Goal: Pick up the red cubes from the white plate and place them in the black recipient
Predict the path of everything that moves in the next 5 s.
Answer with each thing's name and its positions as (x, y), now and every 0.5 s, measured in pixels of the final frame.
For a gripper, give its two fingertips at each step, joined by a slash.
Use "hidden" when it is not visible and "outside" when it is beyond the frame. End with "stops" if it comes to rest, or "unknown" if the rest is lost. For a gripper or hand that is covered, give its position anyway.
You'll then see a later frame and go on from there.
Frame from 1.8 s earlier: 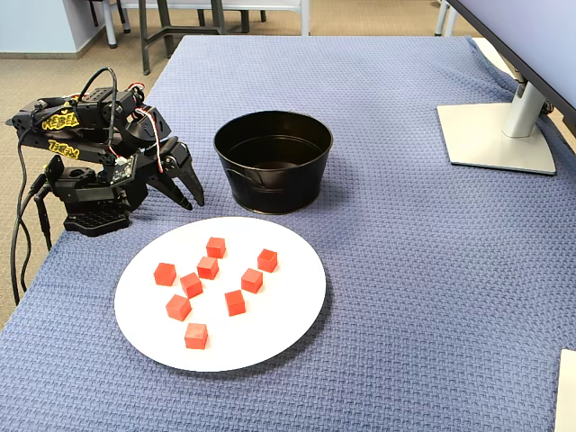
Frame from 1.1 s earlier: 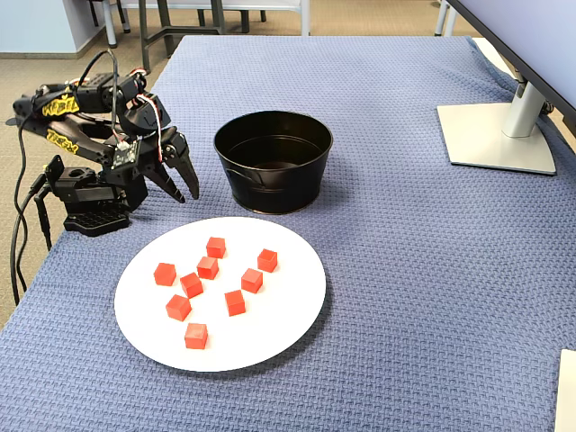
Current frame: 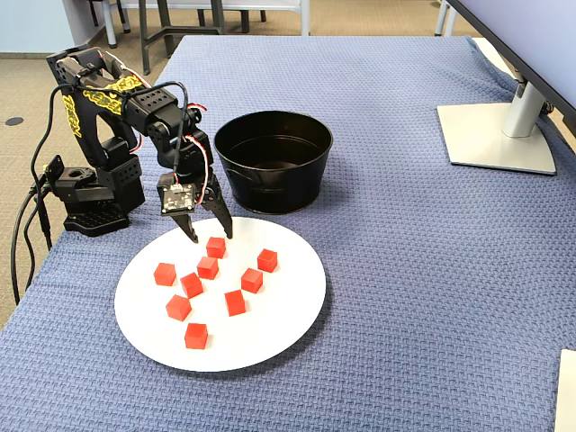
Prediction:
red cube: (216, 247) (216, 247) (213, 247) (211, 247) (237, 210) (263, 173) (281, 160) stops
red cube: (208, 268) (208, 268) (208, 268) (208, 268) (208, 268) (208, 268) (208, 268) (208, 268) (208, 268) (206, 268) (204, 246)
gripper: (201, 246)/(220, 244) (210, 255)/(225, 254) (209, 256)/(221, 256) (209, 254)/(212, 254) (215, 201)/(218, 200) (250, 130)/(256, 127) (235, 158)/(263, 149) (205, 245)/(224, 246) (193, 257)/(213, 259) (195, 270)/(213, 272) (198, 271)/(202, 272)

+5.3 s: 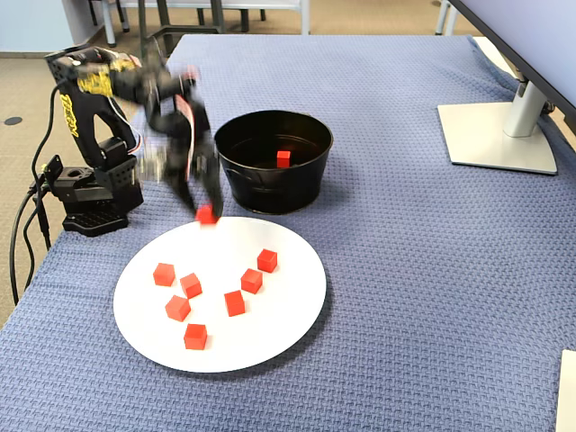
red cube: (207, 215) (248, 118) (256, 136) (263, 155) (266, 162) stops
red cube: (165, 274) (165, 274) (165, 274) (165, 274) (165, 274) (165, 274) (190, 229) (221, 171) (246, 125) hidden hidden
gripper: (204, 225)/(207, 225) (247, 124)/(250, 122) (219, 162)/(247, 152) (170, 250)/(190, 248) (165, 267)/(182, 266) (158, 277)/(174, 276) (160, 283)/(163, 282) (210, 192)/(213, 192) (246, 130)/(252, 126) (209, 206)/(238, 199) (178, 268)/(203, 261)

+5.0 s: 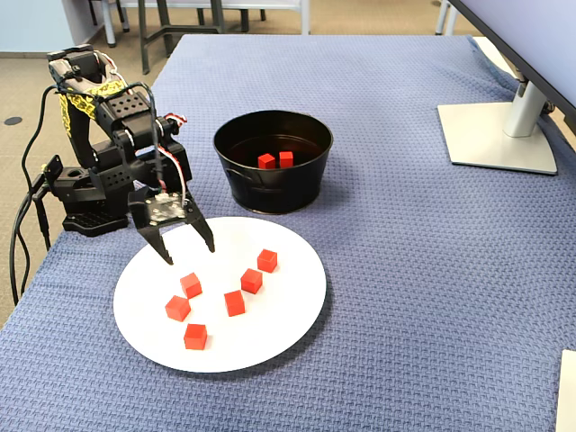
red cube: (192, 285) (192, 285) (192, 285) (185, 290) (208, 209) (240, 139) hidden hidden hidden hidden hidden
gripper: (178, 268)/(203, 261) (174, 284)/(197, 275) (176, 294)/(193, 288) (180, 297)/(184, 296) (201, 227)/(204, 226) (245, 128)/(247, 126) (232, 165)/(256, 152) (174, 247)/(194, 237) (166, 278)/(184, 267) (159, 303)/(175, 291) (161, 321)/(176, 309)

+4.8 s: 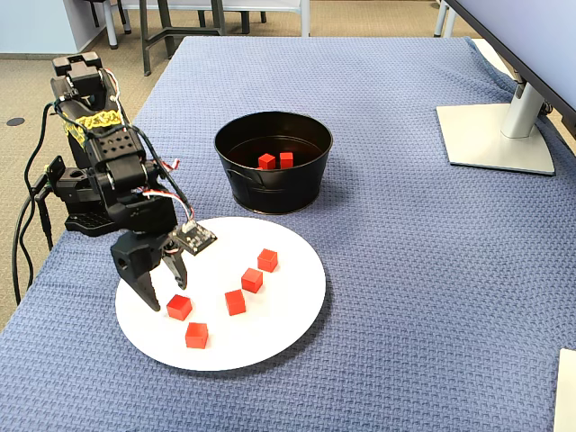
red cube: (179, 308) (177, 311) (175, 323) (200, 240) (229, 163) hidden hidden (286, 172) (286, 172) hidden hidden
gripper: (161, 314)/(176, 302) (163, 326)/(177, 315) (168, 334)/(171, 332) (195, 260)/(199, 258) (227, 170)/(230, 168) (254, 126)/(279, 107) (226, 214)/(244, 209) (243, 248)/(257, 250) (258, 253)/(272, 257) (261, 257)/(271, 260) (258, 262)/(264, 263)

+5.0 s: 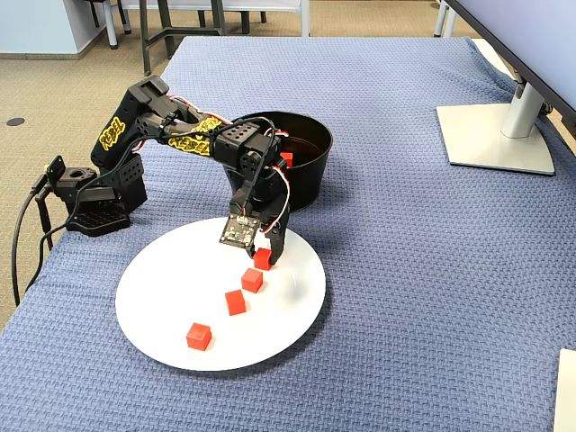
red cube: (263, 259) (261, 222) (261, 126) (256, 161) (256, 168) (256, 168) (256, 168) hidden hidden hidden (256, 168)
red cube: (252, 281) (252, 281) (252, 281) (252, 281) (252, 281) (252, 281) (252, 280) (249, 277) (248, 247) (258, 161) (280, 167)
gripper: (258, 262)/(264, 263) (259, 232)/(262, 232) (260, 132)/(263, 130) (256, 153)/(278, 145) (224, 256)/(243, 260) (232, 284)/(250, 290) (246, 283)/(263, 288) (242, 280)/(250, 282) (243, 261)/(246, 261) (256, 152)/(259, 151) (261, 126)/(292, 109)

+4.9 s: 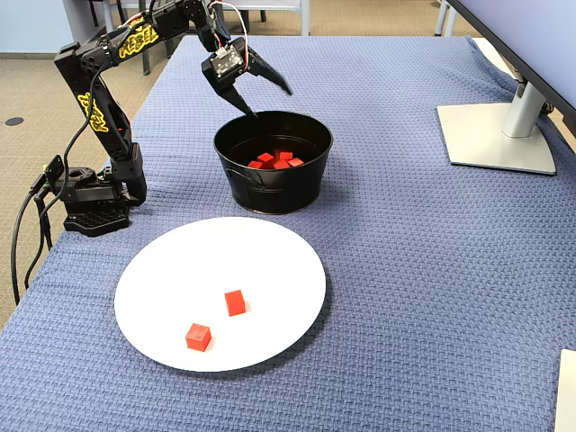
red cube: (235, 302) (235, 302) (235, 302) (235, 302) (235, 306) (235, 310) (233, 313) (230, 315) (226, 270) (239, 193) (273, 125)
gripper: (263, 118)/(287, 103) (224, 222)/(243, 221) (213, 279)/(235, 279) (204, 296)/(228, 287) (212, 310)/(232, 303) (219, 317)/(236, 312) (223, 319)/(239, 315) (224, 318)/(230, 317) (220, 302)/(223, 301) (245, 172)/(248, 171) (269, 123)/(285, 113)

